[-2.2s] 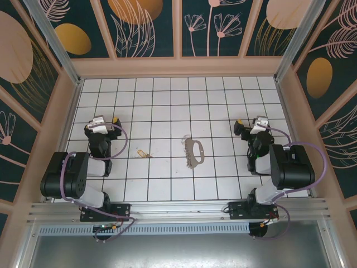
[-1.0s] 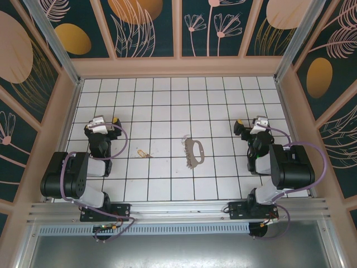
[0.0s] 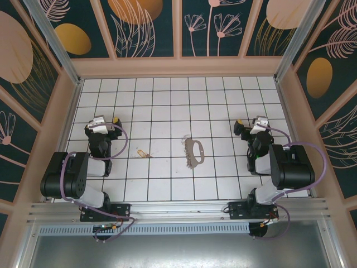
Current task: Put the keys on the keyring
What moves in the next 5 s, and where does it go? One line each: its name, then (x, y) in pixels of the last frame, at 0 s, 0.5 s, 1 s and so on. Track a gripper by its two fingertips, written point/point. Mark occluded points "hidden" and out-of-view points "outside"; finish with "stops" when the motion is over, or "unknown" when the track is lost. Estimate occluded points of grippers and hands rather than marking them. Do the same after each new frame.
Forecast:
robot's left gripper: (94, 122)/(114, 119) (92, 111)/(112, 107) (134, 113)/(149, 116) (163, 135)/(176, 140) (177, 143)/(184, 146) (185, 148)/(190, 150) (185, 157)/(190, 160) (188, 163)/(194, 166) (190, 166)/(195, 168) stops
robot's right gripper: (241, 120)/(259, 122) (235, 108)/(256, 108) (204, 133)/(221, 132) (205, 143)/(221, 142) (205, 146)/(221, 145) (206, 148)/(222, 147) (206, 147)/(222, 146) (207, 147)/(222, 146) (212, 144)/(227, 144) stops

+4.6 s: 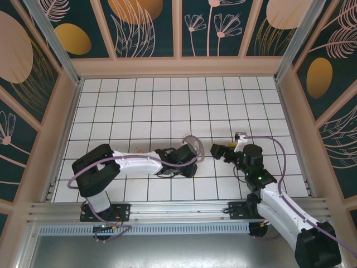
metal keyring holder with rings: (194, 152) (194, 152) (194, 152) (194, 155) (194, 157) (187, 162) (184, 164) (182, 168) (182, 171) (183, 174) (182, 176)
robot's left gripper: (189, 168)/(193, 170) (190, 164)/(194, 166) (190, 163)/(193, 165) (191, 164)/(191, 164) (191, 158)/(191, 158) (186, 158)/(186, 158) (185, 161)/(185, 161) (186, 164)/(186, 164) (187, 163)/(187, 163) (182, 156)/(184, 164) (183, 160)/(185, 166)
robot's right gripper: (213, 144)/(228, 144) (213, 144)/(227, 144) (213, 144)/(228, 144) (214, 143)/(228, 144) (213, 144)/(225, 144) (197, 155)/(199, 151) (186, 165)/(186, 160) (184, 168)/(184, 165) (185, 165)/(185, 165) stops

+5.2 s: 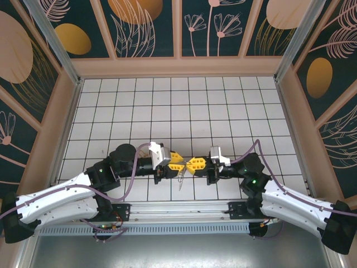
metal keyring holder with rings: (182, 175) (183, 175) (183, 175) (179, 176) (177, 174) (188, 171) (189, 173) (186, 174) (181, 174) (185, 176) (188, 178)
robot's left gripper: (183, 160)/(184, 166) (186, 160)/(187, 166) (185, 161)/(186, 166) (187, 162)/(187, 164) (187, 161)/(187, 161) (187, 160)/(187, 160) (186, 162)/(186, 162) (179, 164)/(180, 165) (183, 166)/(184, 170) (184, 166)/(185, 170) (185, 168)/(186, 173)

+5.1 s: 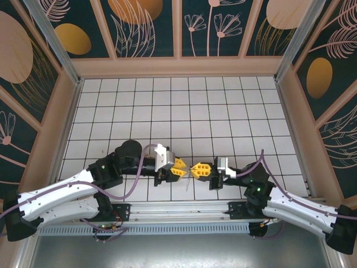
robot's right gripper: (191, 170)/(191, 170) (191, 171)/(191, 171) (190, 171)/(191, 166) (188, 167)/(190, 161) (187, 170)/(187, 167) (187, 168)/(187, 168) (188, 169)/(188, 169) (188, 170)/(188, 170) (189, 170)/(189, 169) (186, 172)/(188, 167) (185, 171)/(185, 171)

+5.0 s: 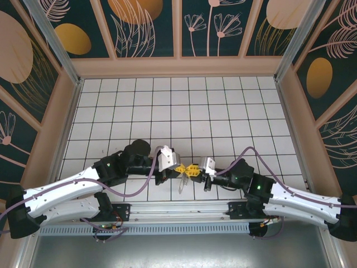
metal keyring holder with rings: (184, 181) (185, 184) (182, 178) (186, 181) (186, 184) (186, 188) (188, 190) (188, 188) (189, 164) (171, 168) (162, 174)
robot's left gripper: (185, 169)/(185, 169) (185, 169)/(185, 169) (181, 165)/(182, 171) (184, 167)/(184, 173) (187, 168)/(187, 175) (188, 170)/(188, 173) (188, 170)/(188, 172) (188, 167)/(188, 167) (181, 160)/(181, 160) (171, 159)/(171, 159) (164, 162)/(164, 162)
robot's right gripper: (185, 171)/(185, 171) (185, 171)/(185, 171) (189, 171)/(189, 171) (189, 173)/(189, 173) (189, 173)/(189, 173) (189, 173)/(189, 173) (189, 173)/(189, 173) (189, 171)/(190, 167) (190, 164)/(199, 146) (198, 133)/(212, 124) (182, 130)/(195, 122)

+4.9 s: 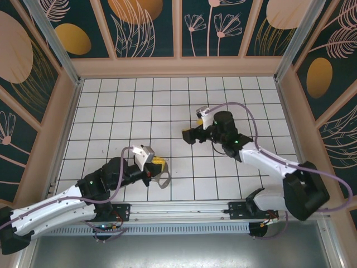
metal keyring holder with rings: (161, 174) (170, 171) (160, 172) (153, 173) stops
key with yellow tag: hidden hidden hidden (144, 154) (144, 154) (144, 154) (144, 154) (144, 155) (144, 156) (147, 158) (162, 162)
robot's left gripper: (165, 161)/(165, 161) (160, 163)/(160, 163) (151, 163)/(151, 163) stops
robot's right gripper: (183, 131)/(197, 123) (170, 129)/(183, 121) (155, 137)/(166, 128) (146, 148)/(154, 138) (146, 152)/(151, 145) (145, 154)/(148, 147) (145, 155)/(147, 151) (145, 156)/(146, 153) (145, 157)/(145, 157) (150, 157)/(150, 157) (177, 164)/(177, 164)

